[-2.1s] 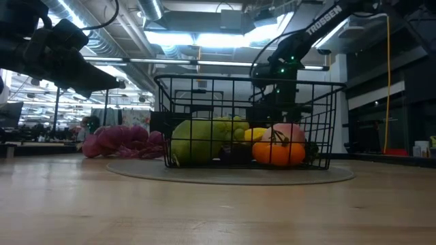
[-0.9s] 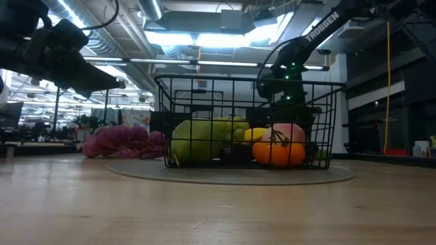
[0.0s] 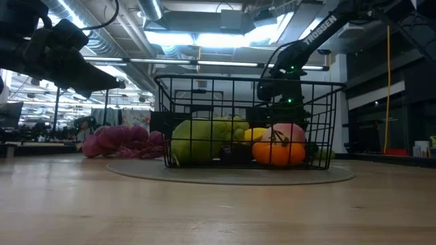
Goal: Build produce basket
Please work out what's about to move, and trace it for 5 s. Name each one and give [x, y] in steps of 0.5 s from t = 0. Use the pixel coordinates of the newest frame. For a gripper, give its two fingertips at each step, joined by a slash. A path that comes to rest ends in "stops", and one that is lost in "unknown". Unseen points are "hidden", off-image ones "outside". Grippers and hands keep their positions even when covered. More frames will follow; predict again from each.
green cucumber: [313, 154] [317, 153] [303, 138] [278, 111] [226, 57] [231, 71] [248, 90] [253, 89] [255, 85] [254, 110] [253, 127]
robot's right gripper: [291, 157]/[295, 154] [292, 164]/[299, 162] [293, 163]/[295, 162] [269, 130]/[271, 130] [218, 41]/[216, 46] [220, 71]/[220, 74] [237, 96]/[237, 100] [239, 93]/[239, 98] [245, 85]/[243, 92] [248, 84]/[244, 95] [241, 92]/[238, 99]

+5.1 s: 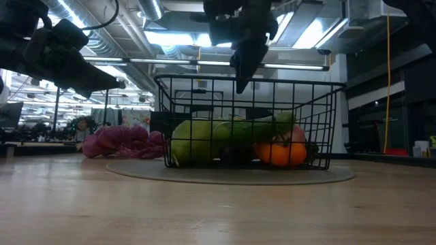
robot's right gripper: [239, 96]/[237, 102] [216, 100]/[220, 100] [210, 97]/[218, 100] [208, 130]/[216, 134] [213, 150]/[220, 154] [213, 152]/[221, 156] [214, 152]/[219, 156] [216, 153]/[220, 156] [229, 158]/[233, 159] [230, 157]/[232, 157] [226, 126]/[226, 126]

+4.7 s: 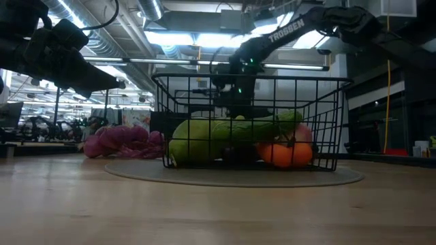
red chili pepper: hidden [234, 109] [237, 78] [236, 74] [233, 89] [230, 103] [230, 111] stops
robot's right gripper: [229, 148]/[229, 148] [228, 112]/[228, 112] [232, 74]/[232, 74] [229, 64]/[229, 64] [231, 57]/[231, 57] [228, 56]/[228, 57] [231, 49]/[230, 53] [233, 59]/[233, 63] [220, 73]/[222, 74] [188, 80]/[192, 82] [184, 101]/[189, 104]

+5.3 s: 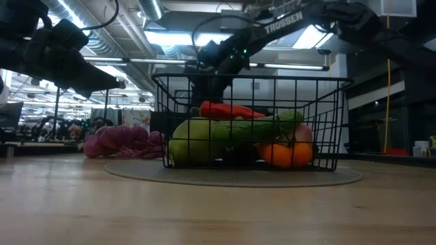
robot's right gripper: [185, 118]/[189, 122] [190, 131]/[194, 136] [197, 138]/[201, 142] [238, 149]/[242, 150] [181, 116]/[185, 121] [175, 127]/[179, 132] [212, 141]/[217, 144] [258, 144]/[263, 145] [256, 138]/[260, 138] [276, 98]/[280, 99] [261, 128]/[266, 131]

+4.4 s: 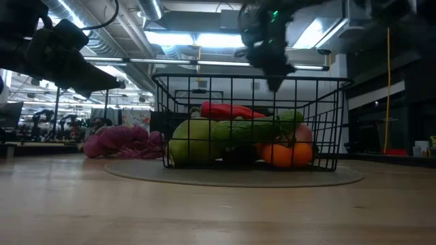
robot's right gripper: [264, 103]/[268, 105] [264, 118]/[269, 120] [252, 148]/[257, 150] [321, 146]/[325, 143] [331, 139]/[334, 136] [312, 143]/[314, 141] [312, 145]/[314, 144] [324, 125]/[323, 122] [321, 126]/[317, 124] [330, 146]/[326, 143] [322, 158]/[316, 149]

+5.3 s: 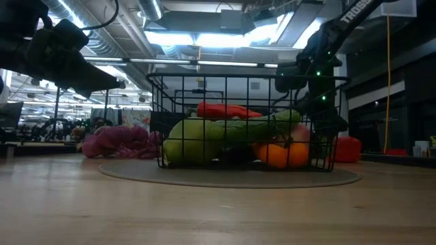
red bell pepper: [344, 150] [348, 150] [360, 149] [365, 150] stops
robot's right gripper: [319, 159]/[314, 150] [324, 165]/[320, 158] [326, 161]/[326, 161] [336, 148]/[336, 148] [352, 136]/[352, 136] [350, 122]/[350, 122] [348, 139]/[358, 136] [350, 156]/[375, 151] [330, 151]/[353, 150] [325, 150]/[349, 149] [339, 147]/[366, 145]

